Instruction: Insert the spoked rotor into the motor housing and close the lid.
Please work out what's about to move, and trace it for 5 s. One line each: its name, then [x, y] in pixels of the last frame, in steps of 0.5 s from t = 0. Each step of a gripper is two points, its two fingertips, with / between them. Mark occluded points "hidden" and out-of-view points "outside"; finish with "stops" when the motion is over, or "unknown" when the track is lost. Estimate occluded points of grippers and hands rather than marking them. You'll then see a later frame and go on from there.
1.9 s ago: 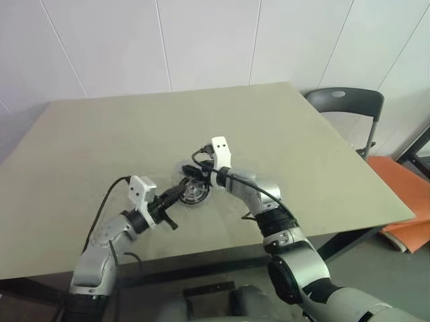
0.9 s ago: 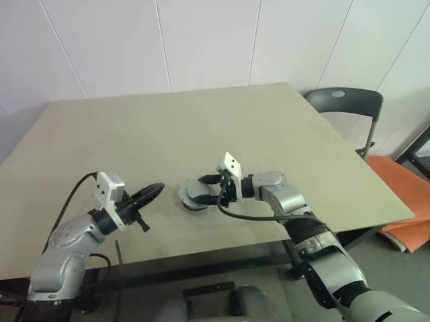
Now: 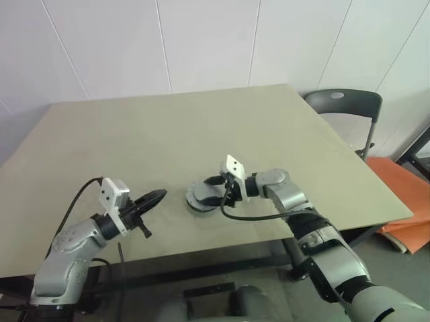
grey round lid: [203, 195] [202, 197] [206, 199] [206, 200] [204, 202] [203, 200] [205, 200] [204, 199] [205, 203] [206, 207] [204, 208]
grey motor housing: [202, 201] [202, 201] [206, 203] [205, 204] [204, 204] [203, 204] [205, 204] [204, 204] [205, 206] [206, 209] [204, 210]
left gripper: [165, 190]/[167, 193] [167, 199]/[167, 202] [166, 200]/[166, 202] [165, 200]/[166, 203] [165, 201]/[166, 204] [168, 203]/[169, 206] [170, 203]/[170, 206] [170, 203]/[171, 205] [170, 201]/[171, 204] stops
right gripper: [199, 202]/[204, 181] [198, 204]/[202, 182] [203, 206]/[205, 185] [202, 209]/[205, 187] [202, 210]/[203, 188] [199, 207]/[203, 186] [200, 206]/[204, 186] [200, 207]/[203, 186] [202, 211]/[204, 189] [204, 216]/[205, 193] [203, 217]/[204, 194]

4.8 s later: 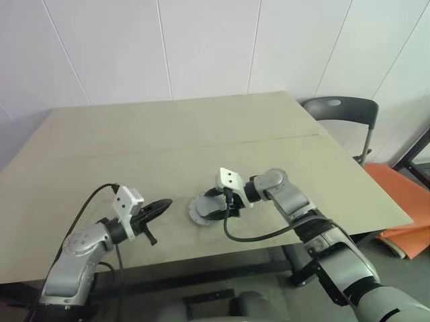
left gripper: [171, 199]/[172, 202] [173, 201]/[173, 203] [174, 202]/[175, 205] [174, 202]/[175, 205] [174, 202]/[175, 205] [174, 202]/[175, 205] [176, 202]/[176, 205] [176, 202]/[177, 204] [190, 198]/[191, 201] [209, 194]/[209, 197] [205, 195]/[205, 198]

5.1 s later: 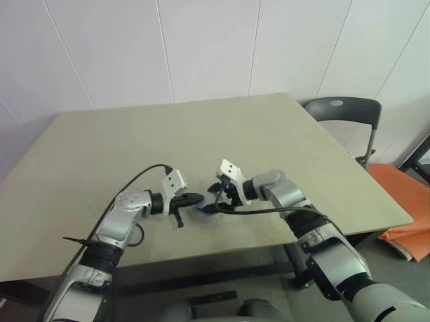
grey round lid: [206, 205] [210, 208] [207, 208] [205, 207] [202, 208] [194, 209] [187, 208] stops
grey motor housing: [206, 209] [210, 211] [207, 211] [205, 211] [202, 211] [194, 212] [187, 211] stops
left gripper: [204, 196]/[204, 199] [205, 197]/[205, 200] [202, 198]/[202, 200] [200, 198]/[200, 201] [200, 200]/[200, 203] [201, 200]/[201, 203] [198, 194]/[198, 197] [195, 201]/[196, 204] [195, 209]/[195, 212] stops
right gripper: [199, 209]/[207, 190] [211, 213]/[214, 193] [214, 196]/[222, 180] [220, 192]/[227, 185] [218, 203]/[221, 203] [200, 212]/[209, 216] [190, 203]/[200, 209] [194, 199]/[201, 202] [197, 202]/[203, 204] [196, 198]/[202, 200] [196, 195]/[202, 197]

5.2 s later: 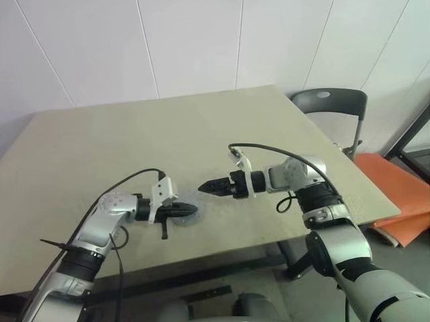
grey round lid: [187, 207] [187, 206] [185, 206] [182, 207] [178, 208] [180, 208] [178, 210] [173, 208] [171, 202] stops
grey motor housing: [187, 210] [187, 210] [185, 209] [182, 211] [178, 212] [180, 212] [178, 213] [174, 211] [171, 205] stops
left gripper: [198, 207]/[198, 210] [191, 205]/[191, 207] [178, 200]/[178, 202] [179, 200]/[179, 203] [179, 200]/[179, 203] [179, 201]/[179, 204] [179, 201]/[179, 204] [176, 198]/[176, 201] [174, 194]/[174, 197] [176, 197]/[176, 200] [171, 195]/[171, 198]
right gripper: [198, 189]/[203, 191] [203, 206]/[207, 207] [197, 208]/[202, 209] [186, 197]/[196, 201] [182, 198]/[192, 203] [184, 209]/[192, 210] [181, 209]/[196, 212] [179, 208]/[191, 212] [184, 198]/[189, 201] stops

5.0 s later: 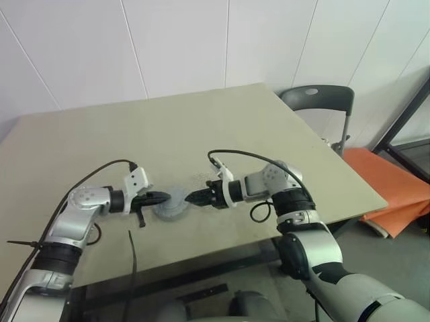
grey round lid: [171, 203] [172, 202] [171, 202] [173, 203] [173, 206] [171, 209] [166, 201] [168, 164] [165, 164] [162, 167] [159, 164]
grey motor housing: [171, 206] [172, 205] [171, 205] [173, 206] [173, 209] [172, 213] [168, 203] [170, 168] [166, 168] [163, 171] [160, 168]
left gripper: [171, 195]/[171, 198] [171, 195]/[171, 198] [166, 193]/[166, 196] [161, 194]/[161, 197] [165, 193]/[165, 196] [167, 191]/[168, 194] [158, 165]/[159, 168] [142, 170]/[144, 173] [152, 170]/[153, 176] [159, 160]/[160, 171] [153, 154]/[155, 163]
right gripper: [185, 199]/[190, 201] [177, 199]/[194, 204] [174, 201]/[193, 206] [172, 196]/[191, 202] [171, 198]/[189, 206] [175, 195]/[183, 201] [173, 186]/[181, 191] [177, 155]/[183, 163] [174, 154]/[180, 162] [170, 156]/[176, 164] [169, 155]/[175, 163]

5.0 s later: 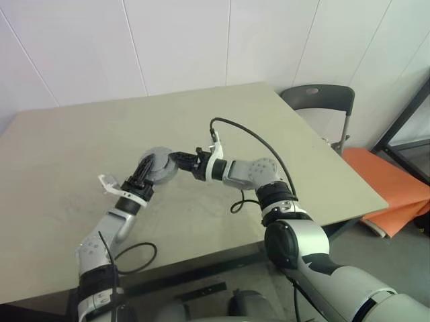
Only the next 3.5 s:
grey round lid: [159, 164] [174, 171] [121, 156] [94, 168] [88, 177] [86, 188] [85, 185] [81, 186]
grey motor housing: [160, 168] [175, 174] [122, 160] [95, 171] [89, 180] [87, 192] [86, 189] [81, 190]
left gripper: [153, 154]/[155, 163] [170, 162]/[171, 170] [110, 150]/[114, 158] [88, 160]/[92, 167] [86, 168]/[91, 172] [92, 183]/[100, 186] [124, 167]/[151, 166] [155, 172]/[177, 182]
right gripper: [169, 155]/[175, 163] [167, 146]/[181, 163] [171, 140]/[180, 158] [167, 133]/[176, 150] [163, 126]/[172, 144] [159, 121]/[168, 140] [185, 161]/[198, 157] [204, 168]/[219, 156]

